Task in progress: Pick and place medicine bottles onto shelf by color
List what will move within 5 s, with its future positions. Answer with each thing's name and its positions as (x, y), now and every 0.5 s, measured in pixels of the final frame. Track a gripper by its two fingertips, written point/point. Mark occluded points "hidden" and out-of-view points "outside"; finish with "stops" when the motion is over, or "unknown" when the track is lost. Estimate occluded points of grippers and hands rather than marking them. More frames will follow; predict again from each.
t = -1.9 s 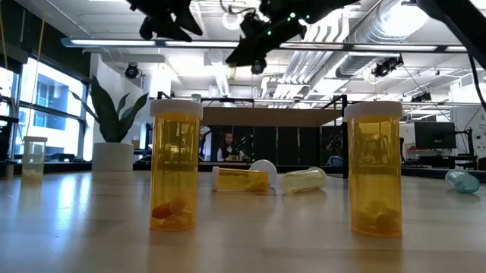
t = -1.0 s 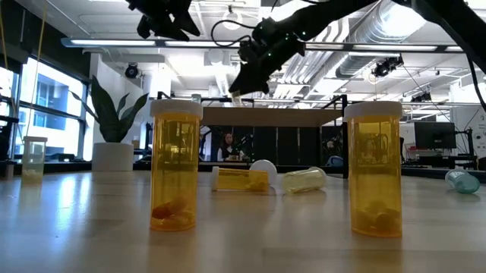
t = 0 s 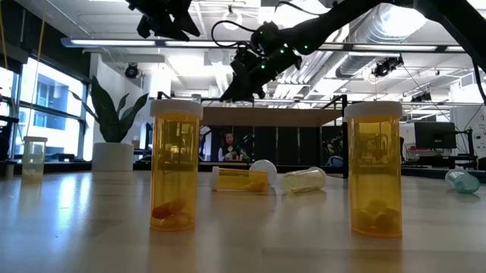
robot's left gripper: (189, 40)/(199, 36) (189, 40)/(199, 36) (189, 40)/(199, 36) (189, 40)/(198, 36) (177, 43)/(183, 33) (134, 46)/(131, 31) outside outside outside outside outside
robot's right gripper: (223, 100)/(226, 102) (223, 100)/(227, 103) (224, 100)/(230, 104) (229, 79)/(235, 83) (243, 47)/(248, 54) (248, 28)/(253, 36) (237, 7)/(242, 20) outside outside stops

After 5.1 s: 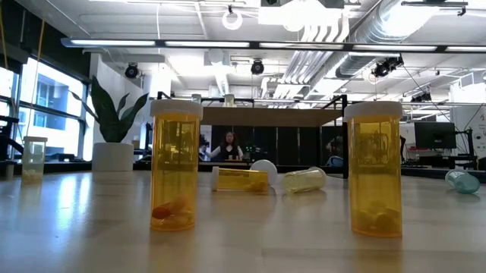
white medicine bottle: hidden hidden hidden hidden (160, 39) (183, 54) (190, 61) (195, 57) (201, 50) stops
robot's left gripper: outside outside outside (87, 66)/(79, 54) (155, 58)/(151, 47) (184, 75)/(184, 67) (188, 80)/(188, 72) (188, 79)/(188, 70) (202, 68)/(203, 58) stops
robot's right gripper: outside outside outside outside outside outside/(216, 8) (207, 15)/(210, 34) (198, 24)/(201, 45) (198, 29)/(202, 50) (199, 31)/(202, 47) (200, 34)/(202, 45)

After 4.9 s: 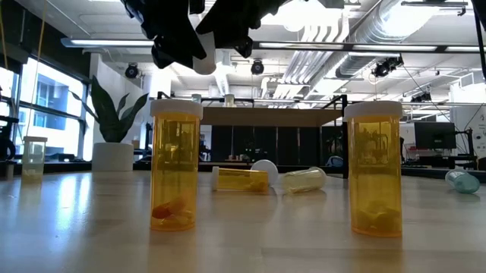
white medicine bottle: (203, 49) (207, 55) (221, 60) (242, 61) (258, 71) (270, 82) (269, 101) stops
robot's left gripper: (203, 69)/(204, 60) (203, 73)/(206, 59) (204, 83)/(211, 71) (205, 88)/(213, 77) (212, 73)/(222, 62) (213, 72)/(222, 61) (212, 72)/(221, 63) (212, 72)/(221, 63) (212, 72)/(221, 63) (212, 72)/(221, 63) (208, 72)/(216, 63)
robot's right gripper: (200, 33)/(202, 45) (202, 39)/(204, 50) (217, 51)/(220, 59) (245, 38)/(247, 43) (271, 35)/(273, 39) (267, 76)/(269, 78) (265, 93)/(267, 94) (266, 98)/(269, 99) (266, 98)/(269, 99) (263, 94)/(267, 96) (270, 77)/(274, 80)

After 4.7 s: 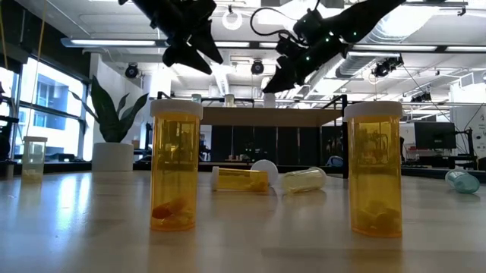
robot's left gripper: (211, 73)/(221, 64) (201, 67)/(209, 59) (189, 52)/(196, 41) (174, 41)/(174, 25) (154, 15)/outside (143, 6)/outside (154, 17)/outside stops
robot's right gripper: (264, 92)/(268, 93) (276, 68)/(280, 72) (292, 44)/(297, 56) (302, 32)/(309, 49) (324, 15)/(329, 37) (345, 2)/(337, 35) (366, 5)/(331, 41) (383, 57)/(328, 80) (400, 101)/(335, 116) (404, 125)/(345, 136) (388, 126)/(353, 136)

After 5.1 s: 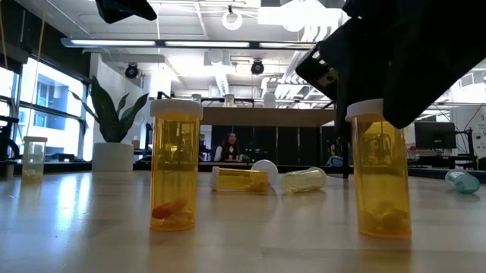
amber pill bottle with white cap: (380, 168) (343, 129) (306, 89) (280, 59) (299, 63) (312, 70) (309, 77) (306, 96) (306, 103) stops
robot's left gripper: (154, 18)/outside (157, 19)/outside (165, 21)/(160, 2) (171, 23)/(171, 11) (179, 39)/(187, 34) (181, 47)/(193, 45) stops
robot's right gripper: (380, 126)/(349, 137) (288, 70)/(287, 85) (252, 51)/(260, 58) (277, 44)/(285, 48) (301, 49)/(307, 51) (309, 64)/(315, 66) (305, 67)/(310, 68) (301, 89)/(305, 90) (301, 96)/(305, 97) stops

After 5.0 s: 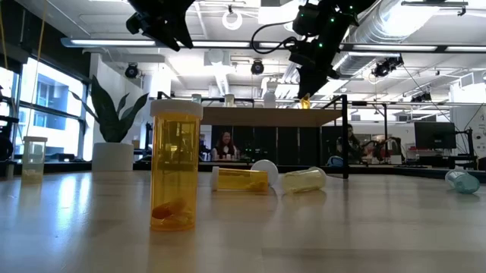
robot's left gripper: (180, 50)/(191, 48) (180, 50)/(191, 48) (180, 50)/(192, 48) (180, 44)/(189, 41) (157, 36)/(162, 28) (150, 36)/(153, 28) (148, 28)/(147, 19) (146, 26)/(144, 17) (146, 27)/(144, 16) (149, 30)/(149, 20) (154, 42)/(155, 34)
robot's right gripper: (301, 99)/(306, 100) (302, 100)/(308, 100) (298, 87)/(305, 88) (297, 66)/(304, 70) (287, 44)/(296, 53) (306, 47)/(321, 56) (375, 85)/(396, 89) (454, 87)/(483, 88) outside outside outside

